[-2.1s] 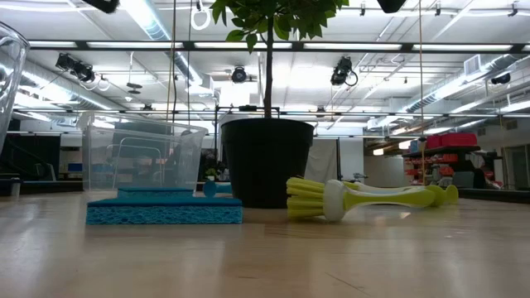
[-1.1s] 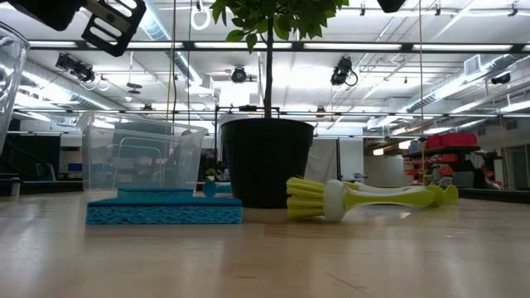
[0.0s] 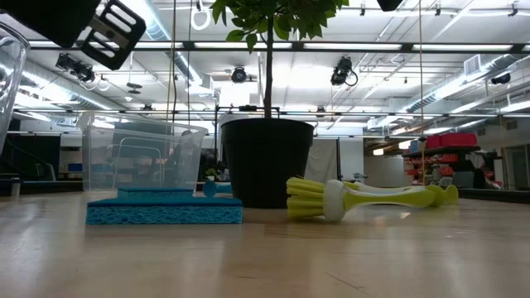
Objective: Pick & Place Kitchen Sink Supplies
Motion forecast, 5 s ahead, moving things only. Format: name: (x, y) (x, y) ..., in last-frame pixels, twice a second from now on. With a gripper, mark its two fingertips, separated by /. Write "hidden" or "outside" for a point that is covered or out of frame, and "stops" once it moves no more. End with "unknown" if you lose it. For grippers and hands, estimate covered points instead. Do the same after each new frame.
robot's left gripper: outside outside outside outside outside outside outside outside outside (153, 14)/(152, 12) (154, 38)/(154, 36)
robot's right gripper: outside outside outside outside (344, 18)/(342, 20) (339, 21)/(339, 22) (342, 13)/(342, 13) outside (309, 14)/(309, 14) (318, 58)/(318, 58) (321, 69)/(321, 70)

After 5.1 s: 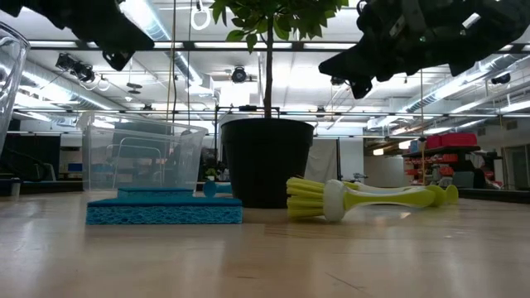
robot's left gripper: (153, 46)/(152, 45) (146, 64)/(145, 63) (146, 65)/(146, 63) (154, 84)/(150, 75) (163, 83)/(156, 69) (170, 76)/(165, 61) (170, 76)/(165, 62) (170, 76)/(165, 62) (170, 77)/(166, 62) stops
robot's right gripper: (321, 70)/(321, 70) (325, 73)/(325, 73) (325, 69)/(325, 70) (326, 70)/(325, 70) (326, 69)/(326, 70) (340, 51)/(340, 52) (359, 62)/(359, 63) (357, 78)/(357, 79) (375, 119)/(376, 119) (385, 131)/(385, 131) (378, 143)/(386, 147)

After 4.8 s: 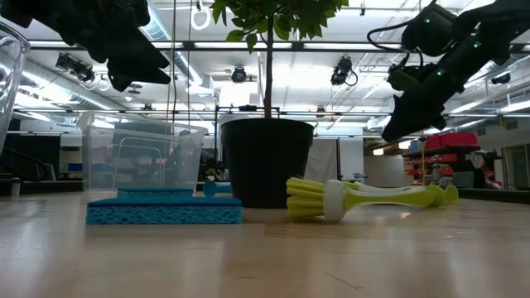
yellow-green and white dish brush: (392, 193) (392, 193) (392, 193) (392, 193) (392, 193) (393, 193) (395, 194) (387, 181) (353, 129) (329, 89) (322, 76)
robot's left gripper: (169, 81)/(167, 66) (169, 80)/(167, 66) (170, 81)/(168, 66) (170, 81)/(169, 67) (170, 81)/(169, 67) (170, 81)/(169, 67) (171, 80)/(169, 65) (171, 79)/(170, 64) (189, 44)/(189, 24) (200, 45)/(203, 29) (200, 60)/(204, 47)
robot's right gripper: (384, 137)/(387, 140) (374, 151)/(384, 155) (379, 174)/(391, 172) (379, 188)/(391, 186) (383, 198)/(394, 196) (386, 198)/(391, 197) (388, 198)/(390, 197) (378, 186)/(380, 186) (345, 137)/(347, 138) (322, 89)/(323, 91) (314, 76)/(315, 78)

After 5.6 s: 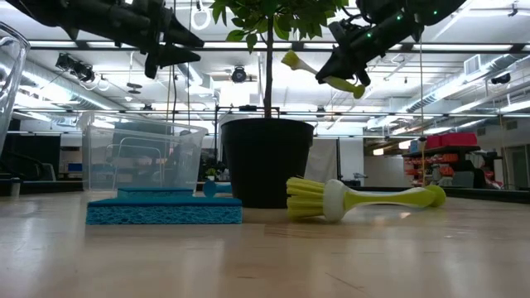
yellow-green and white dish brush: (323, 75) (319, 67) (306, 63) (285, 61) (264, 60) (251, 51) (245, 48) (243, 46) (243, 46) (248, 51) (248, 52)
robot's left gripper: (201, 58)/(205, 45) (198, 37)/(202, 25) (209, 64)/(214, 53) (208, 54)/(213, 44) (206, 44)/(211, 33) (211, 52)/(217, 36) (227, 48)/(232, 27) (245, 42)/(251, 23) (250, 45)/(255, 27) (250, 50)/(255, 31) (247, 46)/(254, 29)
robot's right gripper: (316, 78)/(318, 80) (314, 70)/(316, 72) (299, 72)/(300, 74) (278, 63)/(279, 65) (252, 56)/(253, 59) (240, 51)/(241, 54) (238, 47)/(239, 50) (236, 45)/(237, 48) (236, 46)/(237, 49) (240, 51)/(241, 54) (241, 53)/(242, 56)

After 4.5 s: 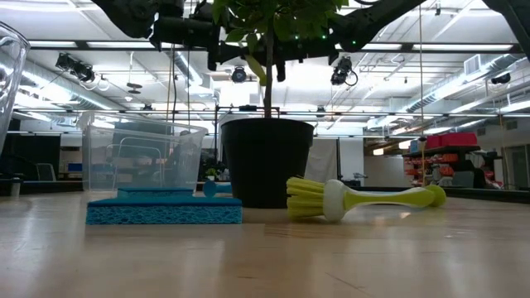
yellow-green and white dish brush: (248, 51) (248, 52) (247, 51) (247, 51) (248, 50) (229, 60) (210, 70) (183, 83) (169, 112) (163, 136) (162, 142)
robot's left gripper: (250, 50)/(255, 31) (247, 46)/(254, 29) (249, 44)/(253, 33) (250, 40)/(251, 37) (250, 40)/(251, 36) (239, 46)/(240, 43) (216, 62)/(218, 60) (191, 79)/(193, 79) (179, 108)/(182, 108) (174, 130)/(177, 130) (171, 136)/(176, 136)
robot's right gripper: (240, 51)/(241, 54) (241, 53)/(242, 56) (241, 53)/(242, 55) (240, 52)/(241, 54) (239, 48)/(241, 54) (240, 31)/(246, 50) (244, 23)/(249, 42) (244, 30)/(249, 48) (244, 33)/(249, 51) (244, 35)/(249, 53) (244, 37)/(249, 55)

